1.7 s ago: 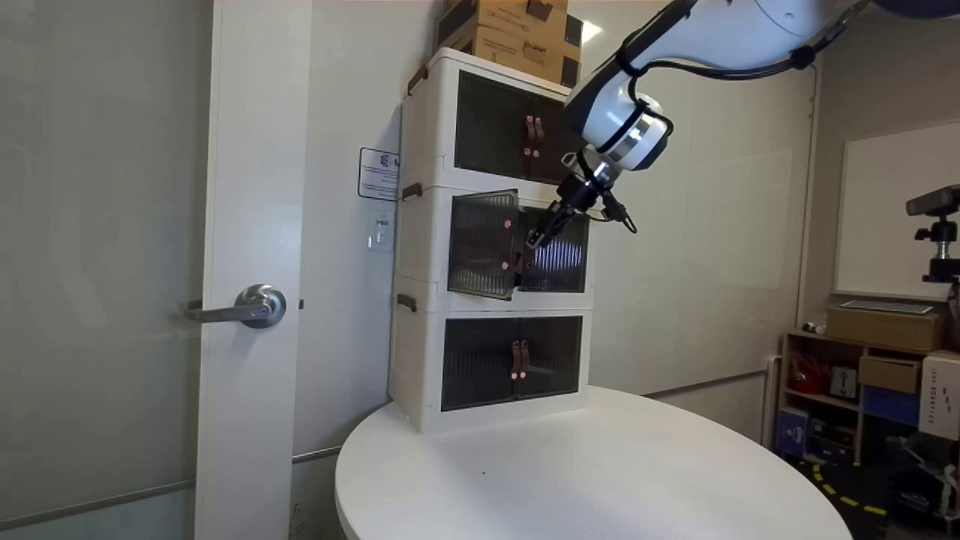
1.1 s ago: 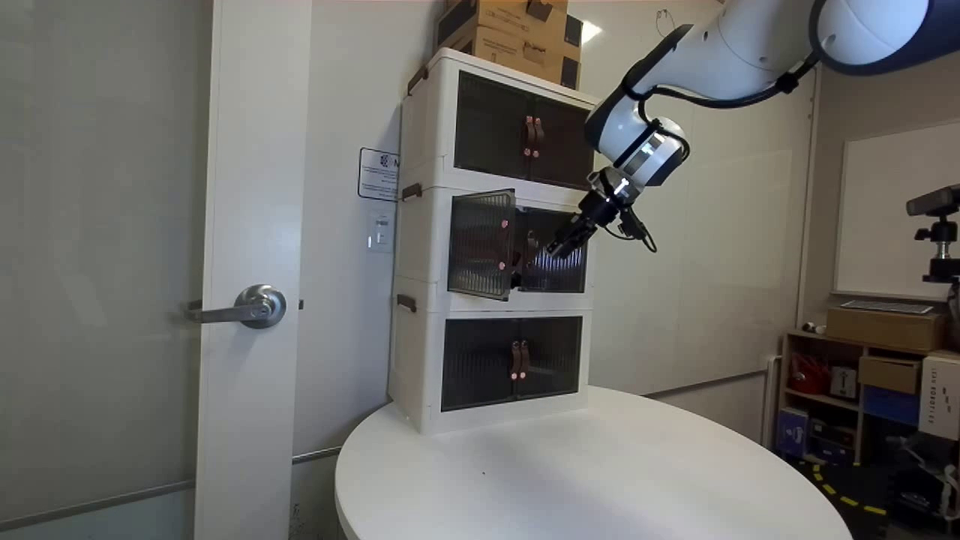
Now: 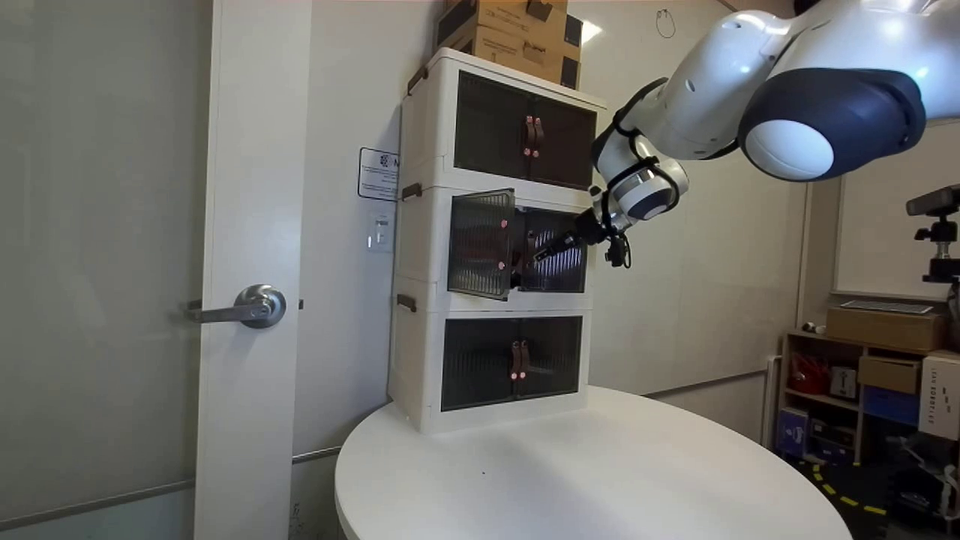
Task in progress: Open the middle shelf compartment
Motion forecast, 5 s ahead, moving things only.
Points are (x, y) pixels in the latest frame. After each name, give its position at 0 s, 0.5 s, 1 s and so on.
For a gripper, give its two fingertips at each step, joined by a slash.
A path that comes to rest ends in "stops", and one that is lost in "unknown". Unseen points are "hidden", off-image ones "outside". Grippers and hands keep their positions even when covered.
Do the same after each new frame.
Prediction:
gripper: (544, 258)/(535, 264) (525, 257)/(517, 260) (520, 258)/(513, 260) (520, 258)/(514, 260) (520, 258)/(514, 260) (520, 258)/(514, 260) (520, 258)/(514, 260) (520, 258)/(514, 260) (521, 258)/(513, 260) (525, 261)/(516, 261) (536, 264)/(526, 263)

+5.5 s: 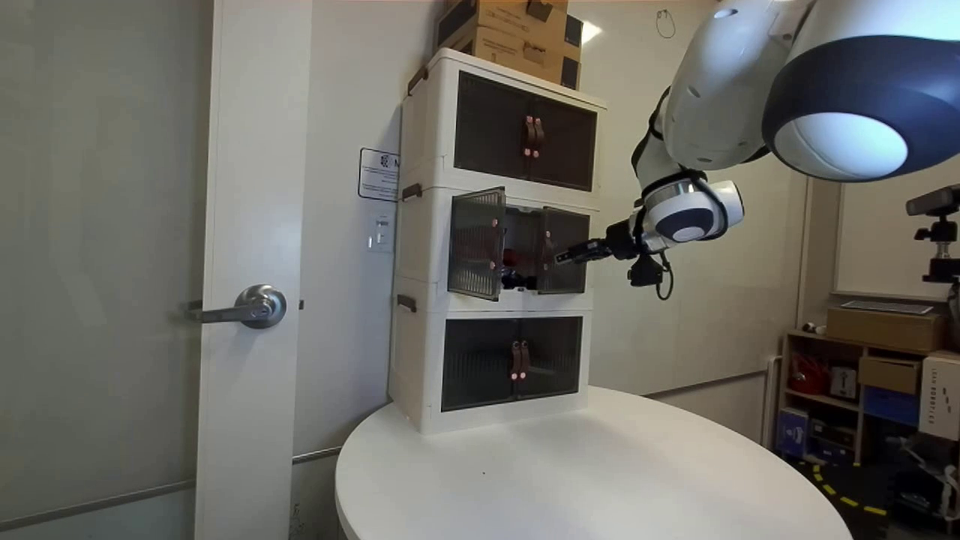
gripper: (573, 265)/(555, 265) (622, 262)/(598, 261) (667, 239)/(635, 241) (666, 192)/(633, 199) (659, 134)/(629, 134) (655, 127)/(625, 126) (666, 128)/(640, 141) (651, 97)/(631, 106) (641, 107)/(622, 107) (614, 140)/(606, 140) (588, 154)/(563, 147)

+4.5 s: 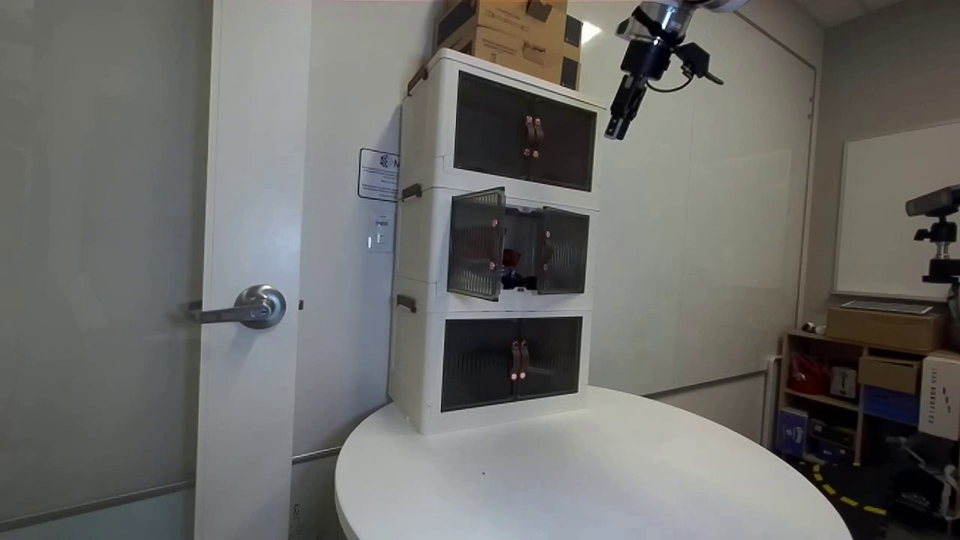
right-hinged dark translucent cabinet door: (564, 251) (564, 251) (564, 251) (564, 251) (564, 251) (564, 251) (576, 252) (603, 254) (614, 255) stops
gripper: (618, 139)/(609, 140) (589, 153)/(566, 146) (571, 163)/(537, 154) (571, 178)/(535, 169) (581, 204)/(546, 197) (580, 219)/(545, 213) (602, 228)/(564, 224) (668, 218)/(626, 217) (694, 227)/(650, 222) (698, 226)/(654, 220) (679, 212)/(644, 202)

